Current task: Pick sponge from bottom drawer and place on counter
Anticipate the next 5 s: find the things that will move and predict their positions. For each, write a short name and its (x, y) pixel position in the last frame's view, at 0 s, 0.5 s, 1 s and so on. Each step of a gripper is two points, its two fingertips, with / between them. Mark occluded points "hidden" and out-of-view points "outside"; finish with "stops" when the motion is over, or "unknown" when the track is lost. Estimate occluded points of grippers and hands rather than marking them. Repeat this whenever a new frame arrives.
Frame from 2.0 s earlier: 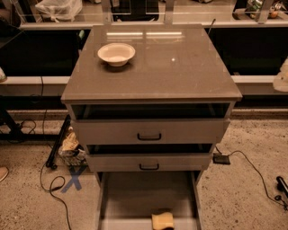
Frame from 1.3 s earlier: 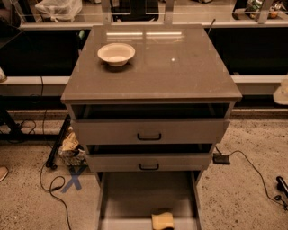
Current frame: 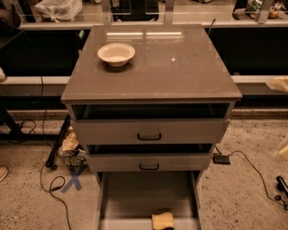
robot gripper: (266, 83)/(273, 158) (252, 104)/(264, 177) (231, 132)/(246, 199) (213, 144)/(226, 207) (208, 150)/(219, 210) (200, 160)/(207, 215) (192, 170)/(193, 220) (188, 177)/(186, 223) (187, 179)/(185, 224) (185, 184)/(185, 225) (180, 190)/(180, 228)

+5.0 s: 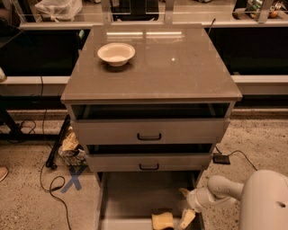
yellow sponge: (162, 221) (162, 221) (162, 221) (162, 221) (162, 221) (162, 221) (162, 221) (162, 216) (161, 210) (161, 209) (168, 210)
robot gripper: (180, 190)/(180, 228) (176, 189)/(178, 228) (170, 186)/(175, 227) (166, 185)/(172, 226) (164, 186)/(170, 226) (163, 187)/(168, 227) (162, 190)/(167, 228) (161, 196)/(164, 223) (160, 202)/(162, 218) (160, 200)/(161, 217) (167, 201)/(169, 218)

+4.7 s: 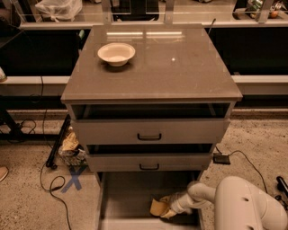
yellow sponge: (161, 208) (172, 210) (184, 213) (193, 203) (202, 194) (207, 183) (211, 172) (215, 153) (217, 137) (230, 116) (233, 82)
robot gripper: (160, 200)/(161, 217) (171, 202)/(173, 219) (181, 204)/(184, 222) (191, 193)/(194, 214) (200, 183)/(203, 205) (204, 172)/(207, 194) (208, 161)/(212, 184) (212, 141)/(217, 165) (214, 124)/(219, 149) (230, 103)/(231, 130) (235, 69)/(232, 97)

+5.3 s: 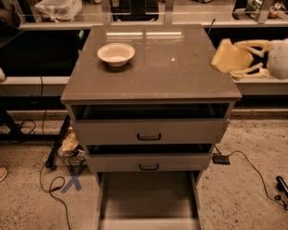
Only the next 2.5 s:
yellow sponge: (231, 57) (212, 45) (196, 44) (182, 48) (171, 77) (169, 77)
robot gripper: (234, 44)/(230, 73) (213, 32)/(212, 60) (195, 30)/(196, 58) (179, 34)/(183, 61) (170, 26)/(184, 76) (184, 20)/(193, 78)

